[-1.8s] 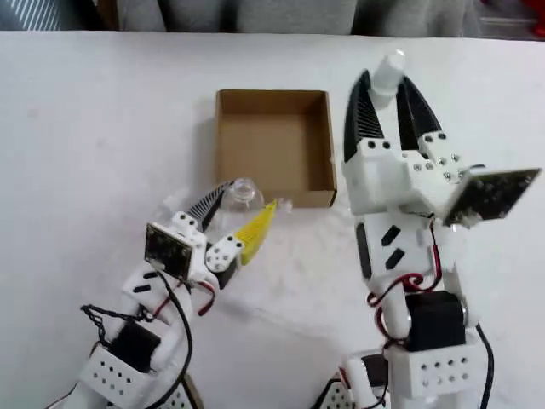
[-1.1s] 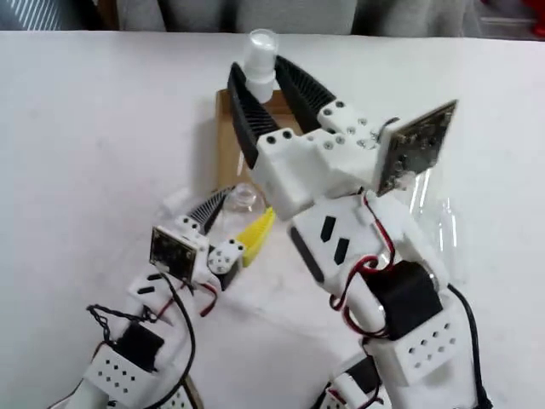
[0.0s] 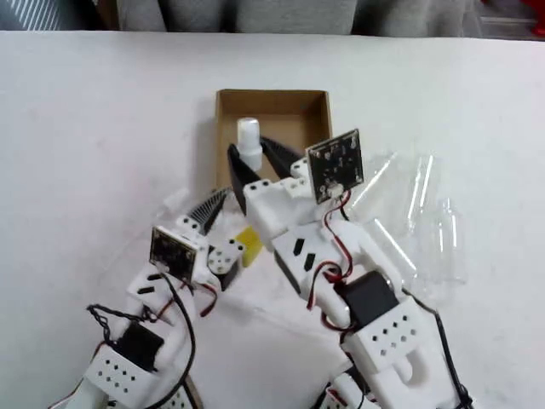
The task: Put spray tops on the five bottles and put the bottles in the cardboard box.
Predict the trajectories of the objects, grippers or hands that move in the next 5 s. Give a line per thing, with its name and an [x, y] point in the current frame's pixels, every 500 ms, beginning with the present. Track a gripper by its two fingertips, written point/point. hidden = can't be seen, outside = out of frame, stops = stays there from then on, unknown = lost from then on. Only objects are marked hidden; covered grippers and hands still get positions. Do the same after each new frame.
white spray top: [250, 144] [248, 168] [251, 177] [253, 177] [248, 181] stops
right gripper: [231, 143]/[261, 136] [228, 167]/[259, 159] [231, 176]/[262, 167] [234, 175]/[264, 167] [228, 181]/[261, 170] [227, 183]/[258, 171] [227, 176]/[288, 146] [271, 177]/[316, 158] [316, 178]/[343, 171] [345, 181]/[362, 180] [340, 195]/[357, 194]

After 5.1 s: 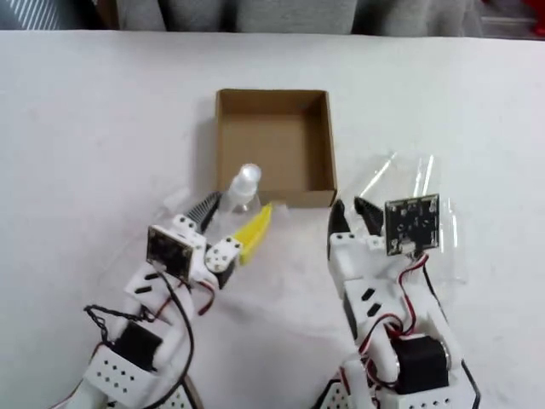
white spray top: [245, 182] [210, 159] [226, 127] [242, 95] [245, 70] [240, 62] [237, 61] [234, 60] [234, 62] [236, 65] [238, 68]
clear plastic bottle: [236, 216] [211, 186] [226, 156] [240, 125] [243, 102] [238, 94] [235, 93] [232, 92] [232, 95] [233, 100] [235, 105]
left gripper: [224, 189]/[272, 203] [197, 153]/[249, 166] [213, 124]/[261, 136] [229, 96]/[273, 107] [231, 76]/[270, 83] [227, 72]/[264, 76] [224, 72]/[260, 75] [222, 71]/[257, 74] [221, 73]/[258, 76] [221, 77]/[261, 81] [222, 80]/[265, 87]
right gripper: [339, 199]/[356, 198] [384, 210]/[399, 214] [385, 215]/[400, 219] [386, 220]/[401, 224] stops

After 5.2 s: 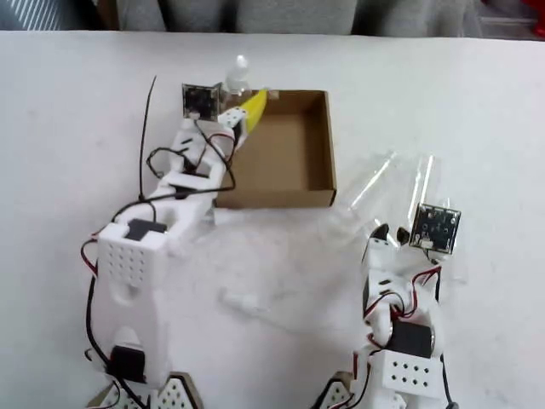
left gripper: [222, 82]/[267, 89] [213, 85]/[262, 91] [203, 88]/[257, 94] [180, 113]/[239, 120] [128, 183]/[168, 191] [124, 241]/[159, 244] [127, 249]/[157, 253] stops
right gripper: [387, 223]/[401, 227] [386, 224]/[400, 227] [385, 226]/[399, 228] [385, 226]/[399, 228] [385, 226]/[399, 228] [420, 219]/[433, 222] [461, 195]/[475, 199] [441, 215]/[469, 215] [436, 220]/[467, 221] [431, 225]/[464, 228] [427, 230]/[462, 234]

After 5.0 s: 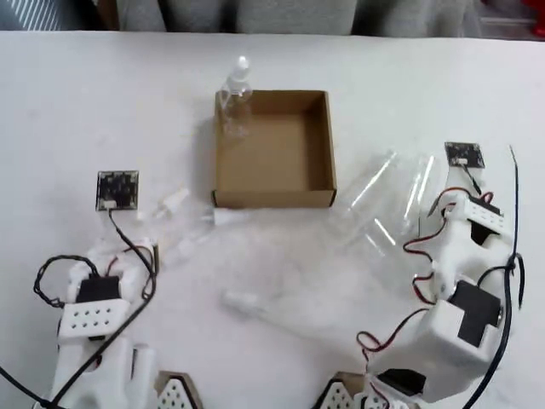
clear plastic bottle: [441, 241] hidden hidden hidden [317, 273] [315, 274] [314, 276] [318, 273] stops
right gripper: [427, 230]/[462, 234] [411, 222]/[447, 226] [395, 213]/[432, 218] [353, 232]/[390, 232] [304, 257]/[342, 252] [294, 265]/[333, 255] [288, 272]/[324, 257] [261, 298]/[280, 274] [249, 315]/[263, 288] [243, 316]/[256, 290] [237, 317]/[250, 290]

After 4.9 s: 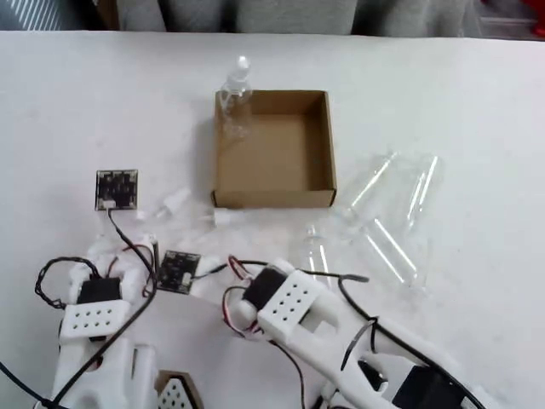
left gripper: [127, 248]/[157, 252] [127, 248]/[157, 252] [127, 248]/[157, 252] [127, 248]/[157, 252] [127, 248]/[157, 252] [127, 248]/[157, 252] [127, 248]/[157, 252] [127, 248]/[157, 252] [147, 244]/[177, 249] [213, 237]/[242, 246] [276, 240]/[305, 249]
right gripper: [238, 317]/[250, 291] [237, 315]/[250, 288] [237, 314]/[250, 286] [237, 317]/[250, 288] [238, 318]/[251, 290] [238, 312]/[250, 291] [240, 305]/[251, 289] [292, 281]/[306, 269] [392, 267]/[411, 266] [438, 290]/[456, 295] [443, 294]/[462, 300]

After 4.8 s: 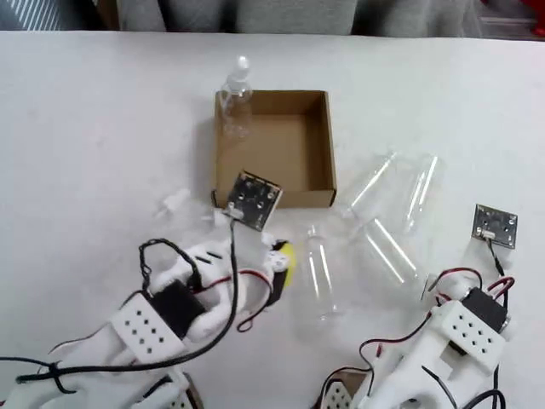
clear plastic bottle: [318, 273] [318, 273] [318, 273] [317, 273] [310, 275] [301, 280] [292, 288] [284, 300] [280, 307] [278, 308] [275, 305]
left gripper: [265, 237]/[292, 248] [293, 245]/[325, 251] [294, 250]/[339, 253] [293, 252]/[341, 254] [294, 252]/[334, 254] [291, 254]/[328, 259] [283, 262]/[320, 271] [279, 263]/[317, 271] [275, 264]/[313, 270] [274, 268]/[310, 274] [272, 271]/[307, 280]

